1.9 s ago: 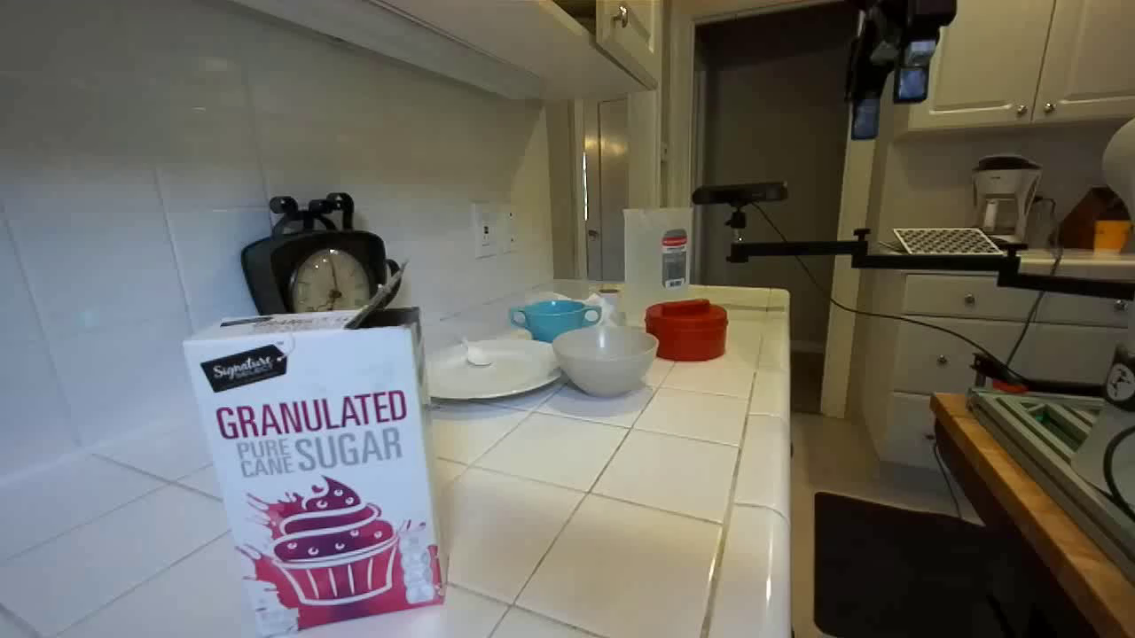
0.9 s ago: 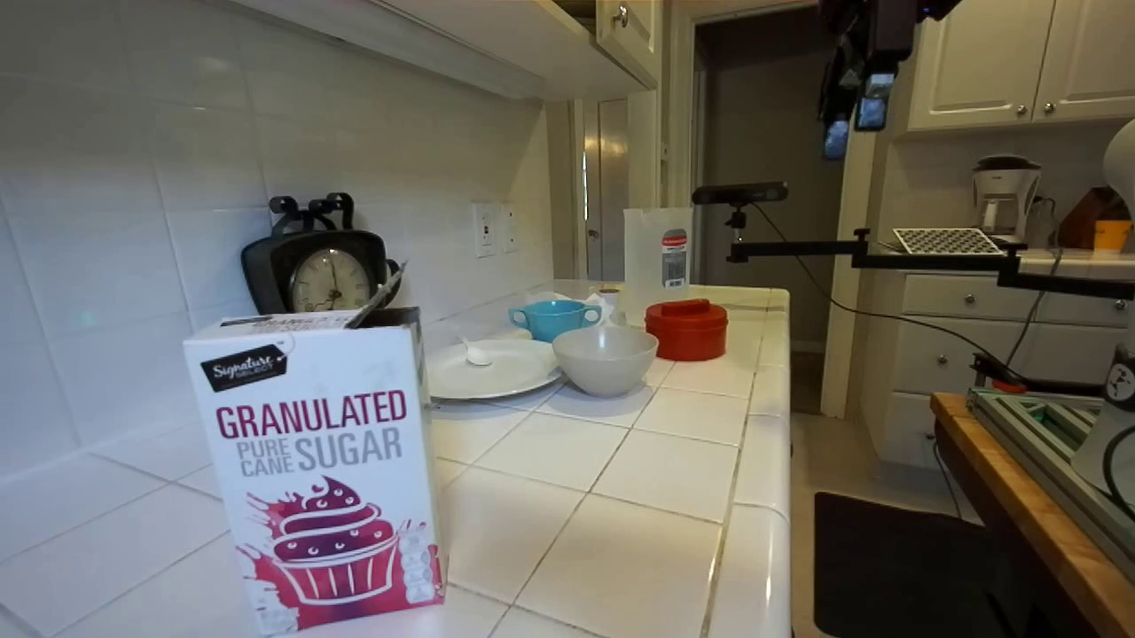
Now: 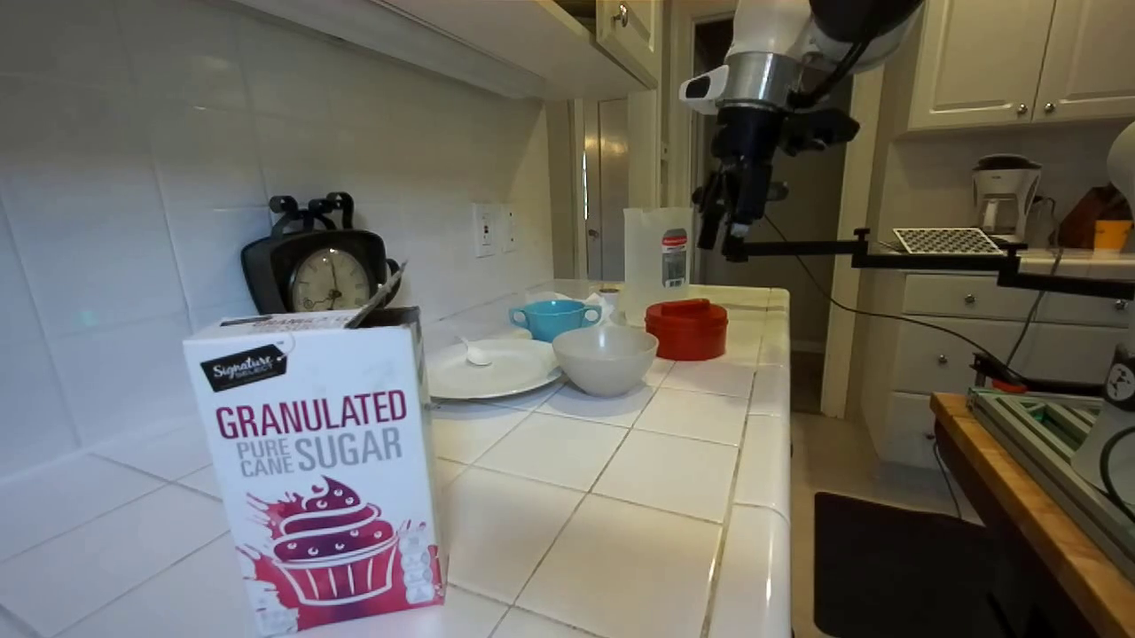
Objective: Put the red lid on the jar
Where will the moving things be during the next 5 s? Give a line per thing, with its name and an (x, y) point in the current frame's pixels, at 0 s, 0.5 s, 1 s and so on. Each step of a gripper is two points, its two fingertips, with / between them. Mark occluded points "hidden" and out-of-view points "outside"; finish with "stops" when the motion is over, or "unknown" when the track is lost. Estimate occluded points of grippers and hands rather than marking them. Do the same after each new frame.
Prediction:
red lid: (686, 330) (686, 330) (686, 330) (686, 330) (686, 330) (686, 330) (686, 330) (686, 330) (692, 311) (690, 268) (685, 217)
gripper: (703, 249)/(726, 258) (673, 284)/(696, 301) (660, 289)/(685, 309) (662, 293)/(687, 313) (661, 287)/(683, 305) (663, 289)/(683, 305) (667, 303)/(680, 313) (669, 308)/(676, 313) (674, 298)/(681, 303) (680, 248)/(688, 252) (676, 201)/(685, 203)

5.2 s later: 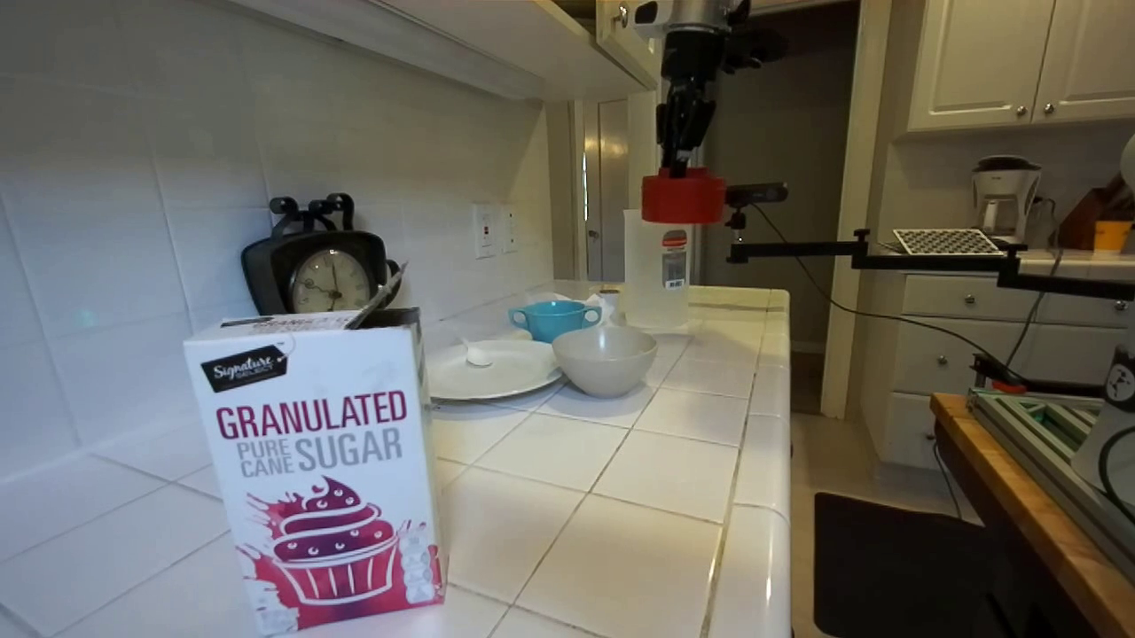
red lid: (683, 197) (667, 178) (658, 170) (656, 179) (656, 188) (652, 189) (651, 190) (655, 190) stops
gripper: (668, 176)/(676, 178) (651, 138)/(657, 139) (646, 159)/(648, 160) (646, 163)/(647, 164) (645, 173)/(645, 173) (642, 175)/(642, 175) (642, 175)/(642, 175) (645, 174)/(645, 174) stops

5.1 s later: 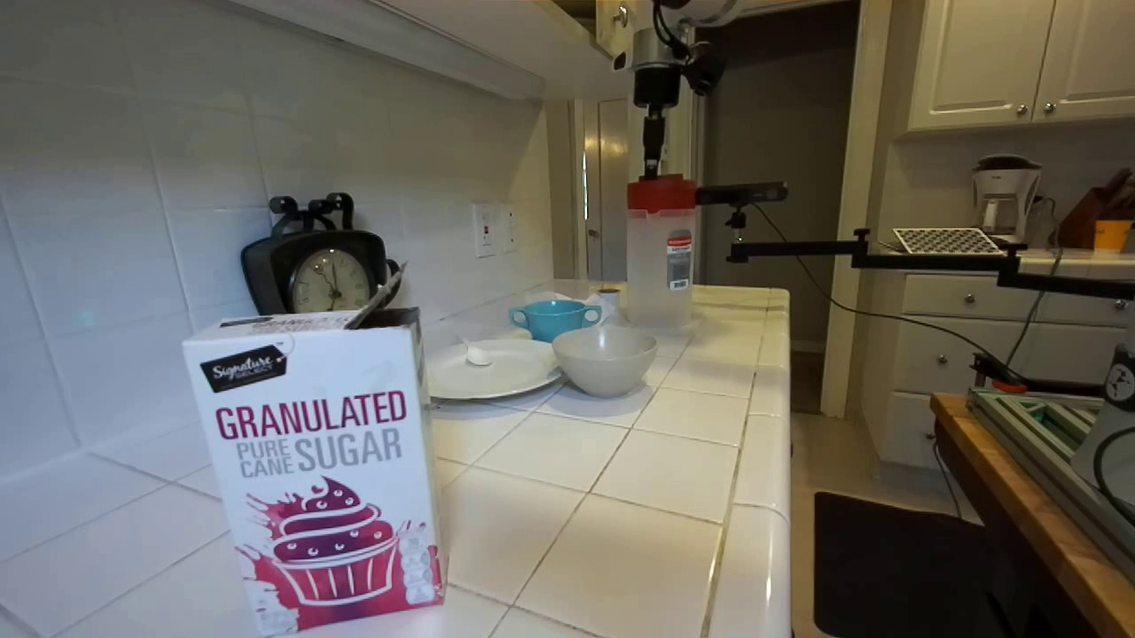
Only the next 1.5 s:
gripper: (650, 183)/(651, 183) (652, 188)/(653, 188) (661, 160)/(665, 161) (704, 133)/(716, 131)

